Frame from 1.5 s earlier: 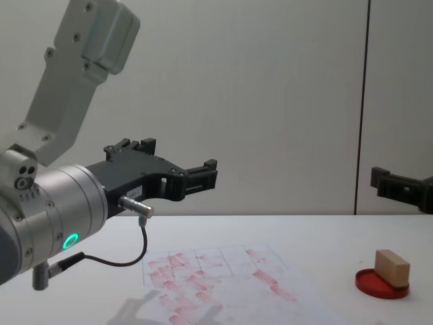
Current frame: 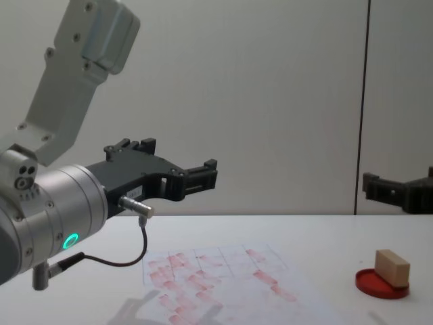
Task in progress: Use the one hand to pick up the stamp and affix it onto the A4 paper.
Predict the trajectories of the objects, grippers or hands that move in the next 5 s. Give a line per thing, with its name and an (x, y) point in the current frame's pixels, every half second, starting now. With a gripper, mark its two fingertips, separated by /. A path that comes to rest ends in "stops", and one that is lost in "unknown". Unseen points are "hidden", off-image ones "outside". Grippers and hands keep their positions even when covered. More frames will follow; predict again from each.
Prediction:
wooden block stamp: (392, 269) (392, 269) (392, 269) (392, 269) (392, 269) (390, 272) (391, 276) (391, 268) (359, 194) (311, 194) (301, 231)
right gripper: (368, 179)/(432, 173) (365, 203)/(430, 198) (364, 227)/(429, 222) (369, 246)/(419, 242) (375, 256)/(392, 254) (375, 260)/(390, 258) (377, 265)/(392, 263) (376, 257)/(392, 255) (345, 181)/(360, 179) (298, 181)/(313, 179) (287, 220)/(302, 217)

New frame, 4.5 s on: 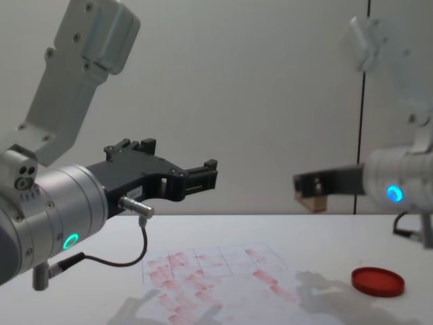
wooden block stamp: (311, 194) (301, 231) (293, 261) (292, 268) (291, 268) (290, 244) (299, 181) (338, 175) (374, 215) (380, 251) (383, 265)
right gripper: (298, 181)/(313, 179) (287, 220)/(302, 217) (278, 252)/(293, 248) (278, 257)/(293, 254) (278, 258)/(293, 255) (278, 235)/(293, 233) (286, 171)/(301, 169) (324, 163)/(339, 161) (359, 204)/(374, 201) (365, 241)/(380, 238) (353, 247)/(394, 241)

